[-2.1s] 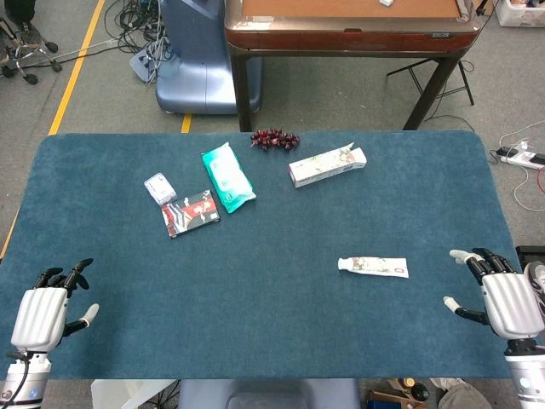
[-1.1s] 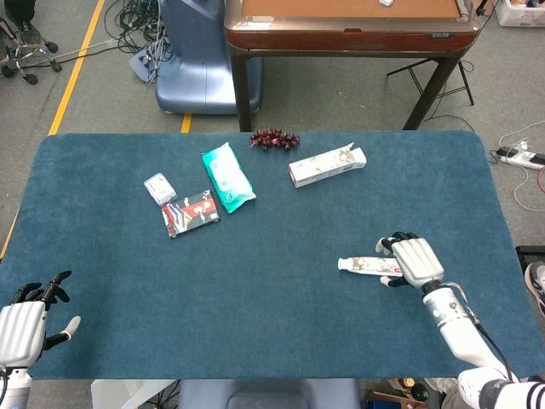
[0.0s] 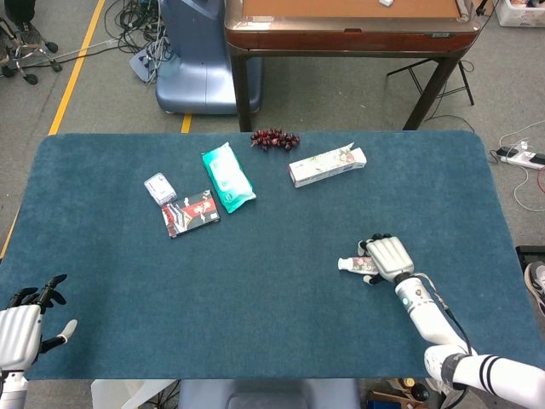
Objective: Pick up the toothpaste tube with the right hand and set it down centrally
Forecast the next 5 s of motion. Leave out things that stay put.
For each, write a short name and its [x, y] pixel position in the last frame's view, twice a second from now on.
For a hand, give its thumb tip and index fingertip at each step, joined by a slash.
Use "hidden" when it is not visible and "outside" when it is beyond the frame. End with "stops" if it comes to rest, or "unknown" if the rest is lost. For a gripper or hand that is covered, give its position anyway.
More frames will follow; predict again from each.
white floral toothpaste tube: [374, 267] [375, 268] [368, 267] [351, 261] [323, 257] [298, 260] [292, 263] [290, 268] [288, 272] stops
left robot hand: [75, 321]/[66, 275] [77, 321]/[67, 275] [78, 319]/[70, 273] [96, 307]/[98, 262] [134, 296]/[152, 252] [178, 297]/[212, 256] [204, 304]/[244, 269] [215, 309]/[258, 278] stops
right robot hand: [364, 279]/[360, 254] [367, 278]/[364, 256] [360, 276]/[357, 255] [344, 271]/[337, 251] [320, 268]/[309, 250] [298, 269]/[283, 254] [292, 273]/[276, 258] [290, 278]/[273, 262] [287, 281]/[270, 266] stops

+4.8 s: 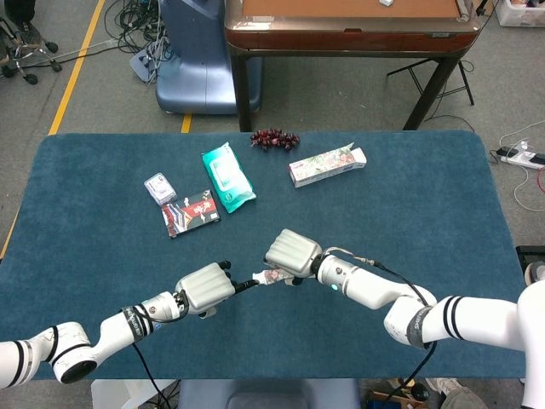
left robot hand: [215, 310]/[258, 282] [214, 308]/[257, 279] [214, 307]/[256, 278] [214, 306]/[254, 278] [215, 305]/[254, 277] [214, 305]/[252, 278] [213, 306]/[248, 280] [214, 306]/[250, 281] [213, 305]/[250, 278] [200, 296]/[236, 266] [189, 289]/[223, 258]
right robot hand: [287, 281]/[271, 266] [286, 282]/[271, 267] [284, 283]/[269, 267] [281, 283]/[266, 266] [278, 282]/[264, 265] [278, 280]/[264, 263] [278, 279]/[264, 262] [274, 282]/[261, 264] [273, 279]/[260, 261] [284, 276]/[274, 258] [290, 278]/[282, 260]

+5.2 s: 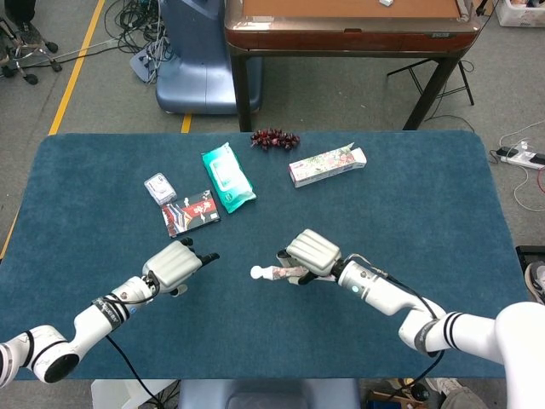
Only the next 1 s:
white floral toothpaste tube: [295, 273] [278, 265] [267, 264]
left robot hand: [186, 287]/[219, 256] [184, 286]/[217, 253] [176, 273]/[203, 236]
right robot hand: [290, 279]/[283, 262] [288, 271]/[268, 243] [317, 254]/[293, 211]

